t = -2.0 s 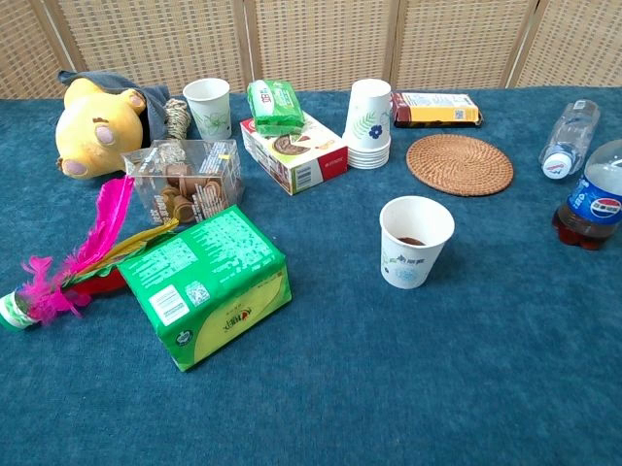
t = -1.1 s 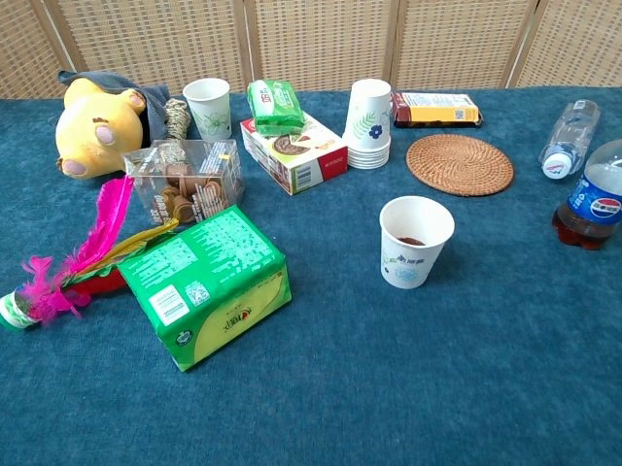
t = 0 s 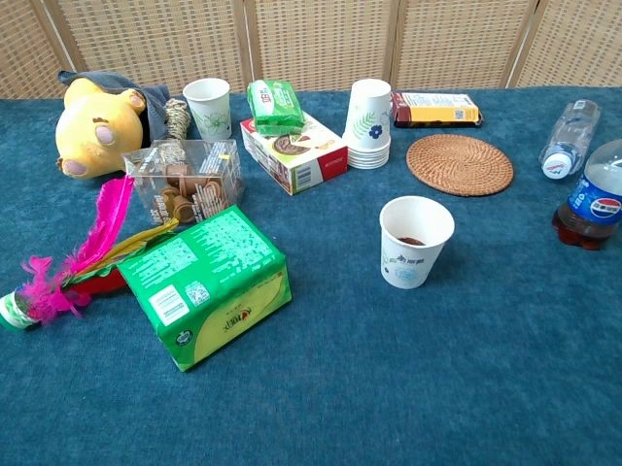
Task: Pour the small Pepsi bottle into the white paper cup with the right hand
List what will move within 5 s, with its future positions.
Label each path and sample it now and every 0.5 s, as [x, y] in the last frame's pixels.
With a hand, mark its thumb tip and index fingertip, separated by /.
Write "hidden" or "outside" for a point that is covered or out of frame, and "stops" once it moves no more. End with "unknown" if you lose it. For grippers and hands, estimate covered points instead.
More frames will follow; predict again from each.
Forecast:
small Pepsi bottle: [601, 192] [601, 192] [601, 192] [601, 192] [600, 189] [604, 187] [601, 180] [594, 167] [579, 155] [552, 152] [515, 157]
right robot hand: outside outside [601, 207]/[612, 129] [596, 202]/[613, 129] [592, 199]/[613, 128] [593, 196]/[619, 130] [591, 190]/[616, 132] [581, 183]/[607, 123] [558, 181]/[587, 114] [527, 186]/[549, 111] [495, 194]/[500, 116]

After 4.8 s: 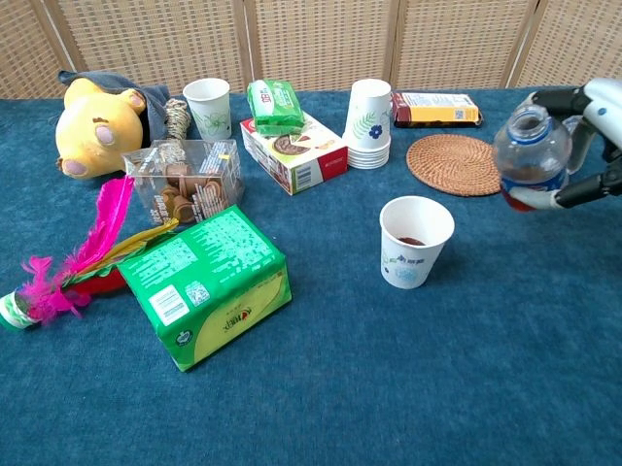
small Pepsi bottle: [532, 157] [496, 156] [490, 161] [485, 167] [481, 170] [483, 170] [484, 171] [486, 170] [487, 169] [488, 167] [488, 159]
right robot hand: [510, 193]/[521, 113] [478, 194]/[476, 119] [476, 197]/[466, 123] [476, 199]/[457, 129] [474, 202]/[448, 138] [480, 201]/[450, 140] [484, 199]/[447, 144] [487, 195]/[445, 146] [488, 192]/[443, 147] [490, 191]/[443, 145] [490, 189]/[450, 134]

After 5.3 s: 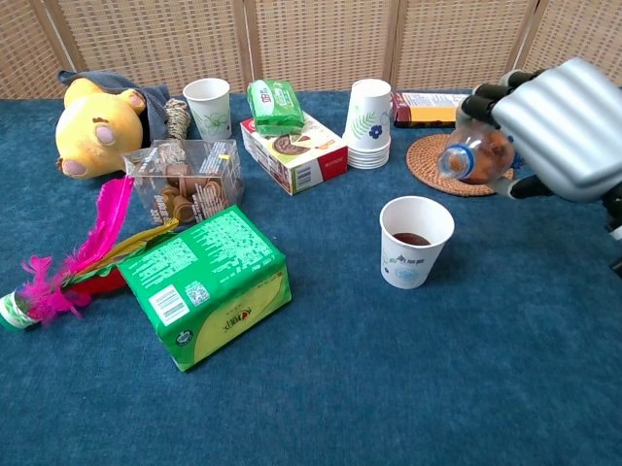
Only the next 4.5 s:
small Pepsi bottle: [485, 149] [546, 116] [596, 125] [617, 158] [620, 182] stops
right robot hand: [488, 183]/[461, 118] [525, 153]/[535, 77] [572, 150]/[602, 78] [605, 161]/[620, 98] [615, 175]/[620, 112] [612, 184]/[620, 119] [607, 192]/[620, 125] [606, 182]/[620, 120] outside outside

